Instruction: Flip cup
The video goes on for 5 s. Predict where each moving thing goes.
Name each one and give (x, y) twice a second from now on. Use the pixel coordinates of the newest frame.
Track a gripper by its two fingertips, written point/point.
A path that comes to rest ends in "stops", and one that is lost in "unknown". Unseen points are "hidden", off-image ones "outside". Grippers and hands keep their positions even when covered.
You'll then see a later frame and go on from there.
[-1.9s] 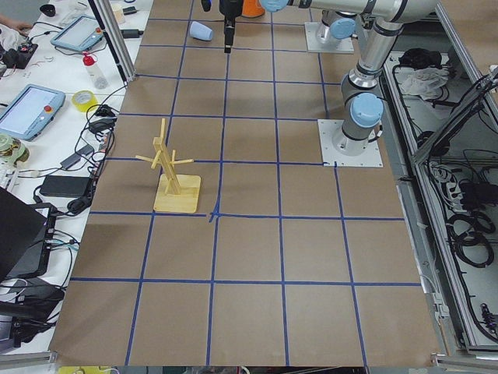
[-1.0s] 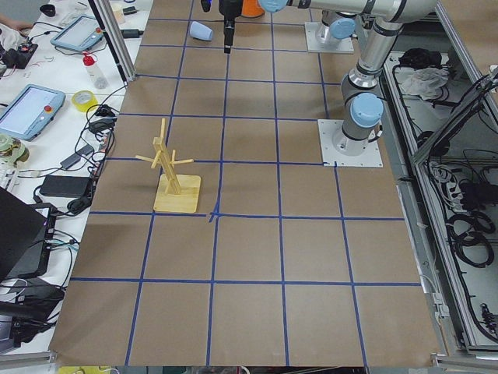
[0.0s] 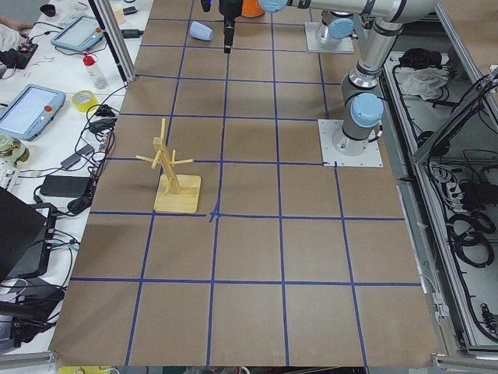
light blue cup: (201, 31) (201, 31) (201, 31) (201, 31) (200, 31) (199, 31) (200, 38) (204, 54) (211, 69) (216, 76) (221, 82)
robot's right gripper: outside (207, 12)/(207, 2) (204, 27)/(208, 17) (199, 36)/(205, 27) (196, 37)/(202, 29) (195, 35)/(198, 28) (197, 39)/(194, 32) (210, 59)/(198, 54) (220, 71)/(205, 68) (225, 78)/(210, 78) (230, 83)/(215, 83)

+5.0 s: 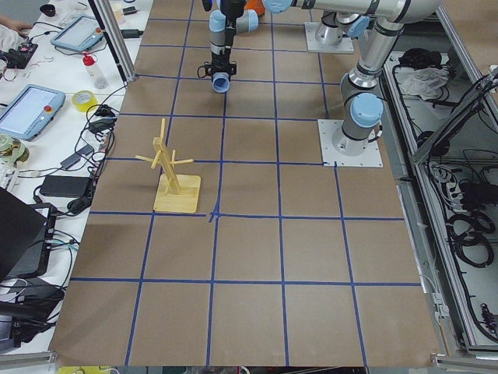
robot's left gripper: (228, 55)/(229, 40) (228, 55)/(229, 40) (228, 56)/(229, 41) (227, 54)/(228, 38) (223, 62)/(223, 41) (212, 86)/(209, 65) (214, 90)/(208, 70) (222, 88)/(216, 70) (221, 87)/(214, 70) (217, 81)/(214, 74) (211, 71)/(210, 70)
robot's right gripper: (230, 83)/(215, 83) (229, 82)/(212, 82) (230, 59)/(211, 56) (236, 20)/(217, 15) outside outside outside stops

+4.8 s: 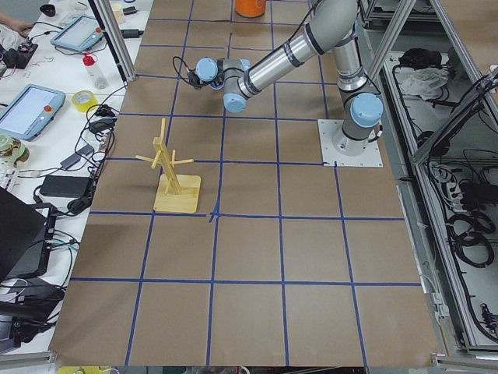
light blue cup: (218, 79) (207, 76) (196, 92) (186, 111) (180, 123) (182, 124) stops
robot's left gripper: (214, 75)/(213, 73) (201, 72)/(201, 70) (194, 89)/(194, 88) (185, 109)/(185, 108) (180, 115)/(181, 114) (181, 118)/(182, 117) (179, 121)/(184, 110) (192, 103)/(198, 89) (218, 66)/(220, 52) (226, 53)/(228, 39) (225, 55)/(226, 40)

